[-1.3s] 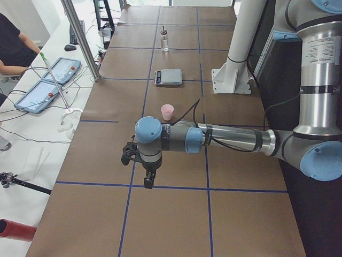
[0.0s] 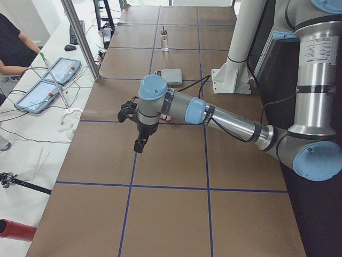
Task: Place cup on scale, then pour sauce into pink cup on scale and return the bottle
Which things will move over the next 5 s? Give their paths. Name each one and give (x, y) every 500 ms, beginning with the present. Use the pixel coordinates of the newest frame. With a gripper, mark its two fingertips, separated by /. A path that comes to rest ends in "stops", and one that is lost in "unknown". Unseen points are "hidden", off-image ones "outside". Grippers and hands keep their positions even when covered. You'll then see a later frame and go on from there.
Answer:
pink cup: (167, 112) (167, 112) (167, 112) (167, 112) (167, 112) (167, 112) (167, 112) (167, 112) (167, 109) (168, 104) (168, 98)
robot's left gripper: (140, 153)/(149, 136) (136, 128)/(145, 112) (144, 117)/(148, 102) (161, 118)/(160, 104) (170, 118)/(168, 106) (170, 117)/(168, 105) (168, 118)/(167, 107) (168, 119)/(167, 109) (170, 121)/(168, 111) (169, 118)/(169, 114) (170, 109)/(170, 109)

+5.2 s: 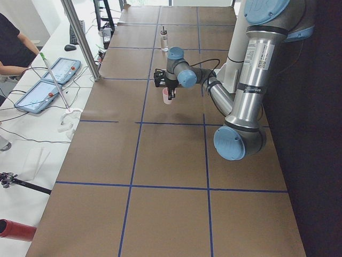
pink cup: (168, 96) (169, 84) (170, 72) (170, 66) (170, 68) stops
robot's left gripper: (170, 100)/(170, 99) (169, 77)/(169, 77) (173, 67)/(172, 67) (173, 69)/(173, 69) (173, 71)/(173, 70) (173, 72)/(173, 72) (175, 74)/(171, 68) (177, 71)/(171, 63) (180, 65)/(176, 56) (168, 69)/(167, 59) (156, 80)/(158, 70)
robot's right gripper: outside outside outside outside outside outside outside outside outside outside (178, 8)/(179, 3)

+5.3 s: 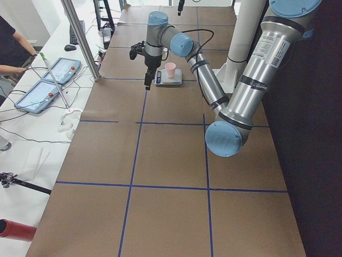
robot's left gripper: (148, 91)/(152, 80) (142, 105)/(150, 95) (141, 121)/(153, 111) (139, 138)/(151, 127) (133, 149)/(146, 138) (129, 158)/(143, 147) (129, 169)/(142, 156) (128, 170)/(141, 157) (128, 170)/(141, 157) stops
robot's right gripper: (180, 17)/(182, 12) (184, 28)/(185, 23) (181, 34)/(181, 30) (180, 39)/(180, 33) (178, 43)/(177, 37) (175, 43)/(174, 37) (169, 43)/(168, 37) (166, 44)/(166, 38) (164, 46)/(164, 40) stops

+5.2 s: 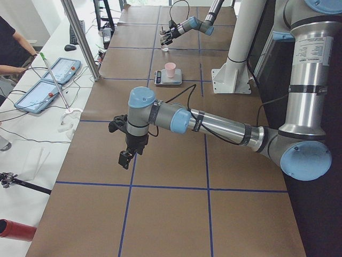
clear glass sauce bottle: (164, 41) (162, 37) (160, 33) (158, 32) (155, 32) (154, 31) (157, 36) (161, 40) stops
robot's left gripper: (126, 168)/(139, 155) (125, 166)/(139, 153) (125, 166)/(139, 153) (126, 167)/(139, 154) (139, 184)/(150, 169) (148, 192)/(157, 175) (150, 187)/(158, 169) stops
robot's right gripper: (162, 45)/(162, 39) (160, 42)/(160, 37) (158, 37)/(158, 33) (155, 35)/(155, 29) (153, 36)/(151, 29) (152, 37)/(149, 29) (154, 40)/(152, 31) (160, 46)/(159, 37) stops

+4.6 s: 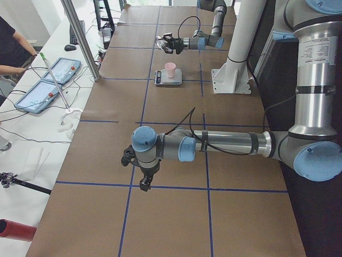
robot's left gripper: (149, 187)/(157, 170) (148, 187)/(157, 170) (147, 188)/(156, 171) (147, 188)/(156, 171) (146, 187)/(154, 170) (145, 187)/(154, 169) (145, 186)/(154, 169) (145, 185)/(154, 168) (145, 184)/(154, 167) (143, 183)/(152, 165) (142, 182)/(151, 165)
robot's right gripper: (160, 49)/(159, 40) (159, 46)/(158, 39) (159, 44)/(158, 37) (159, 42)/(158, 36) (159, 40)/(159, 34) (159, 39)/(159, 33) (160, 41)/(159, 35) (160, 44)/(160, 36) (160, 45)/(160, 36) (161, 47)/(160, 38) (161, 48)/(161, 39)

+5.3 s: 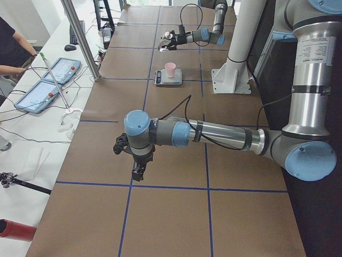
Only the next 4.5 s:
clear glass sauce bottle: (165, 42) (164, 39) (163, 35) (162, 34) (162, 37) (162, 38) (163, 38) stops
robot's right gripper: (162, 47)/(161, 40) (163, 43)/(162, 37) (162, 39)/(162, 34) (159, 37)/(161, 33) (158, 40)/(160, 36) (159, 41)/(161, 37) (160, 41)/(162, 37) (161, 43)/(163, 38) stops

